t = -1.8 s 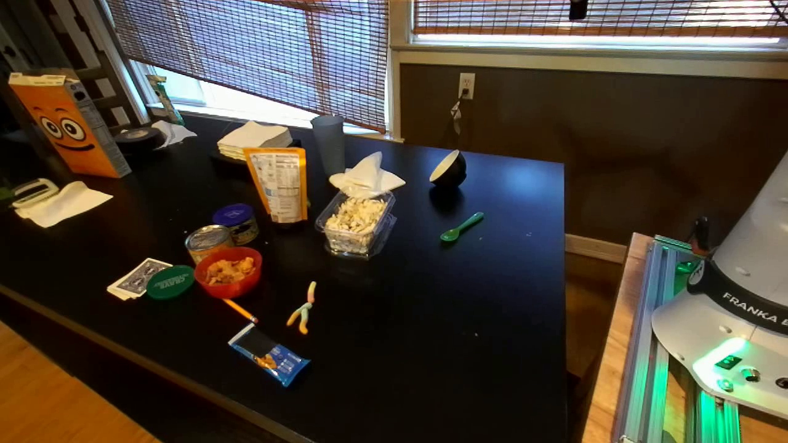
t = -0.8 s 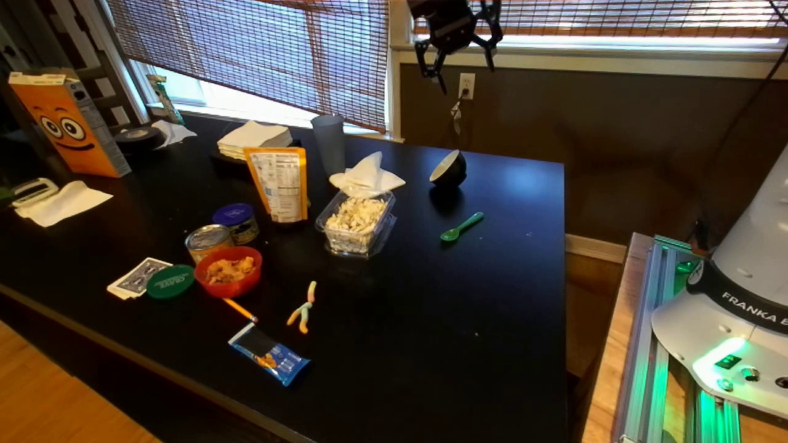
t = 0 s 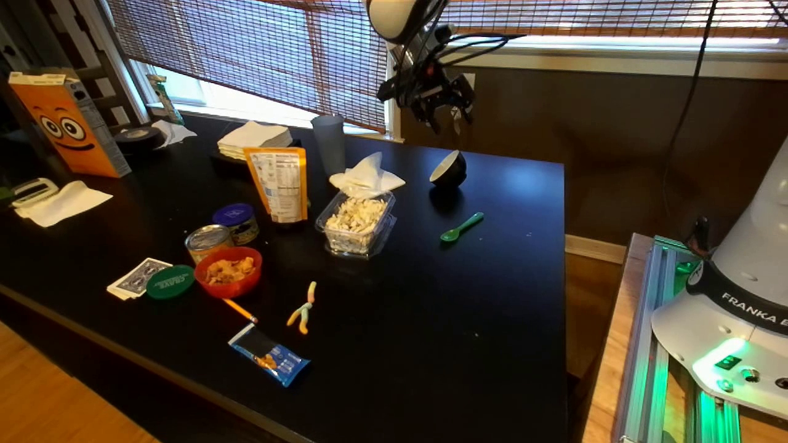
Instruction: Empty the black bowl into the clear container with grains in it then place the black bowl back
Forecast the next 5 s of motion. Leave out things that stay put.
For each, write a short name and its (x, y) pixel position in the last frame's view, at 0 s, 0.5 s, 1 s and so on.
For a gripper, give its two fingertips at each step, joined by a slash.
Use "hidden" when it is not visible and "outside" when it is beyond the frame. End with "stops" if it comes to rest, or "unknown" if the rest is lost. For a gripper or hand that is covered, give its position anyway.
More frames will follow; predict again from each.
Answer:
black bowl: (448, 170) (448, 170) (448, 170) (448, 170) (448, 169) (450, 167) (448, 162) (427, 146) (411, 129) (387, 130) (369, 145)
gripper: (471, 122)/(441, 131) (470, 125)/(441, 133) (465, 140)/(438, 147) (470, 146)/(443, 154) (471, 155)/(453, 161) (468, 155)/(464, 157) (467, 155)/(465, 155) (443, 140)/(441, 140) (435, 118)/(433, 118) (406, 116)/(403, 116) (391, 131)/(388, 132)

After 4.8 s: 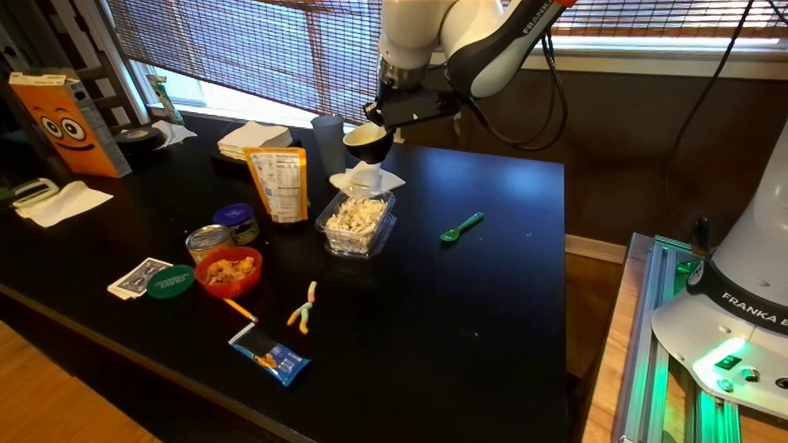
black bowl: (368, 143) (370, 149) (364, 166) (364, 171) (363, 176) (362, 176) (358, 178) (356, 180) (352, 177) (348, 170) (346, 164)
gripper: (390, 130)/(387, 131) (393, 136)/(390, 137) (386, 157)/(383, 158) (377, 178)/(374, 177) (384, 180)/(381, 180) (386, 185)/(383, 184) (384, 192)/(381, 190) (380, 198)/(377, 196) (373, 200)/(370, 197) (369, 196)/(366, 193) (364, 189)/(361, 187)

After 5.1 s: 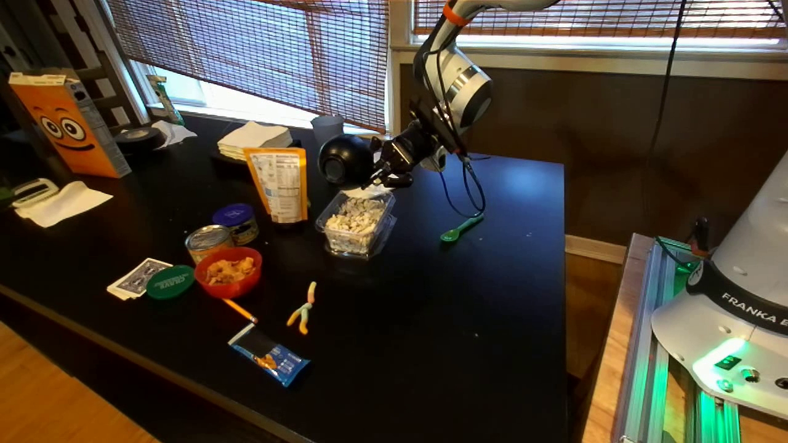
black bowl: (346, 162) (335, 156) (359, 156) (395, 151) (416, 146) (432, 148) (437, 157) (434, 169) (431, 174) stops
gripper: (364, 190)/(362, 187) (359, 178)/(355, 176) (387, 166)/(383, 164) (420, 150)/(417, 150) (448, 137)/(445, 137) (451, 140)/(448, 140) (458, 152)/(455, 152) (454, 164)/(451, 164) (448, 168)/(443, 168) (464, 153)/(443, 154) (474, 126)/(443, 131)

